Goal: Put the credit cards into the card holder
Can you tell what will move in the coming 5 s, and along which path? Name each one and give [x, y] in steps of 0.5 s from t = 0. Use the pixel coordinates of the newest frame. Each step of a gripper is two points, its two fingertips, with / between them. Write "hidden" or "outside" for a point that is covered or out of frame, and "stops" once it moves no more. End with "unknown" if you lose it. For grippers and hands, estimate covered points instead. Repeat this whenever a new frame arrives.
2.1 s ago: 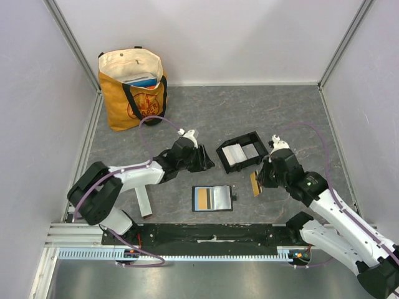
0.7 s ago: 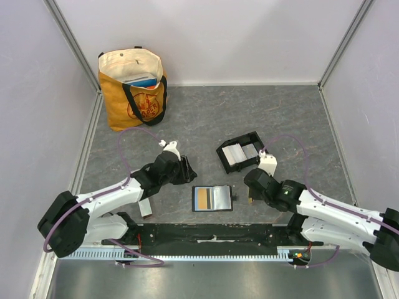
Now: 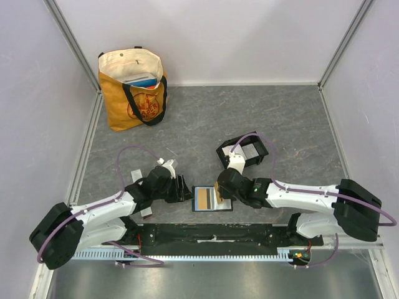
gold credit card with black stripe: [219, 192] [220, 194] [221, 194] [221, 194] [221, 194] [221, 194] [220, 193] [213, 187] [207, 189] [205, 189] hidden
robot's left gripper: [185, 197]/[193, 196] [192, 199]/[199, 198] [192, 197]/[199, 196] [195, 196]/[198, 196] [198, 193]/[201, 193] [201, 193]/[202, 193] [199, 194]/[199, 194] stops
robot's right gripper: [219, 189]/[219, 189] [221, 191]/[221, 191] [223, 191]/[223, 191] [224, 192]/[224, 192] [224, 193]/[224, 193] [224, 193]/[224, 193] [222, 190]/[222, 190] [214, 184]/[214, 184] [208, 186]/[208, 186] [204, 185]/[204, 185] [205, 184]/[205, 184]

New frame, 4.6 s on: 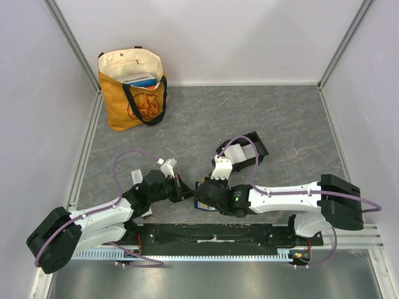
gold credit card with black stripe: [204, 189] hidden hidden hidden hidden [216, 194] [214, 195] [211, 196] stops
robot's left gripper: [197, 194]/[197, 194] [197, 194]/[197, 194] [197, 194]/[197, 194] [196, 194]/[196, 194] [195, 194]/[195, 194] [190, 198]/[190, 198] stops
robot's right gripper: [205, 186]/[205, 186] [204, 182]/[204, 182] [203, 184]/[203, 184] [206, 184]/[206, 184] [213, 184]/[213, 184] [218, 184]/[218, 184] [210, 192]/[210, 192] stops

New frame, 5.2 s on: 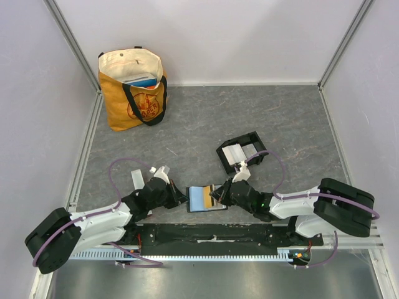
gold credit card with black stripe: [209, 196] [208, 197] [207, 197] [206, 197] [204, 197] [204, 198] [203, 198] [200, 198] [198, 198] [196, 198] [194, 197]
robot's right gripper: [210, 194]/[210, 194] [209, 195]/[209, 195] [208, 194]/[208, 194] [207, 195]/[207, 195] [206, 195]/[206, 195] [204, 196]/[204, 196] [203, 193]/[212, 194] [198, 198]/[203, 198] [199, 194]/[208, 193] [204, 185]/[221, 183] [222, 156]/[243, 157]

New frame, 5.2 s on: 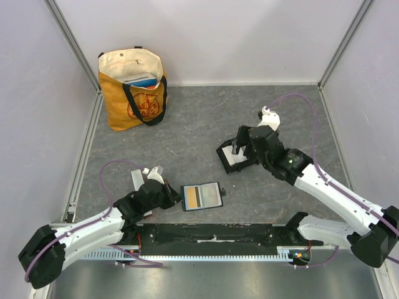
robot's right gripper: [234, 143]/[255, 146] [235, 145]/[254, 146] [232, 147]/[249, 148] [229, 149]/[245, 150] [230, 149]/[243, 150] [230, 148]/[246, 149] [229, 148]/[242, 149] [231, 148]/[241, 148] [237, 147]/[240, 147] [241, 146]/[241, 146] [243, 148]/[245, 148]

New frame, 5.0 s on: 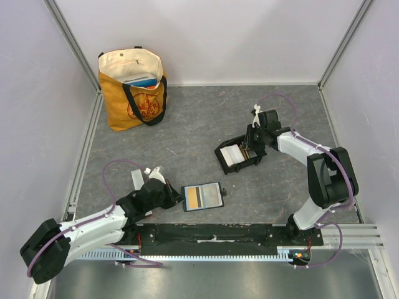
gold credit card with black stripe: [245, 151] [246, 150] [244, 146] [226, 163] [205, 184] [190, 190] hidden hidden hidden [214, 184] [216, 189]
robot's right gripper: [242, 148]/[244, 148] [245, 149]/[245, 149] [248, 138]/[248, 138] [225, 152]/[225, 152] [205, 181]/[205, 181] [191, 187]/[191, 187] [192, 186]/[192, 186] [196, 185]/[196, 185] [197, 183]/[197, 183] [213, 177]/[213, 177] [216, 184]/[216, 184]

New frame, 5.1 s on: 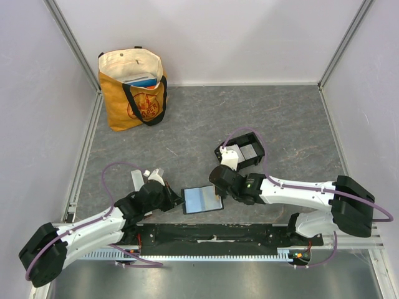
gold credit card with black stripe: [217, 190] [219, 194] [208, 194] [191, 197] [209, 187] [216, 192] [213, 192] [204, 190] [195, 188] [201, 193] [205, 196]
robot's right gripper: [217, 185]/[217, 185] [219, 188]/[219, 188] [209, 189]/[209, 189] [191, 193]/[191, 193] [210, 182]/[210, 182] [219, 187]/[219, 187] [215, 188]/[215, 188] [201, 190]/[201, 190] [188, 186]/[188, 186] [206, 193]/[206, 193] [206, 192]/[206, 192]

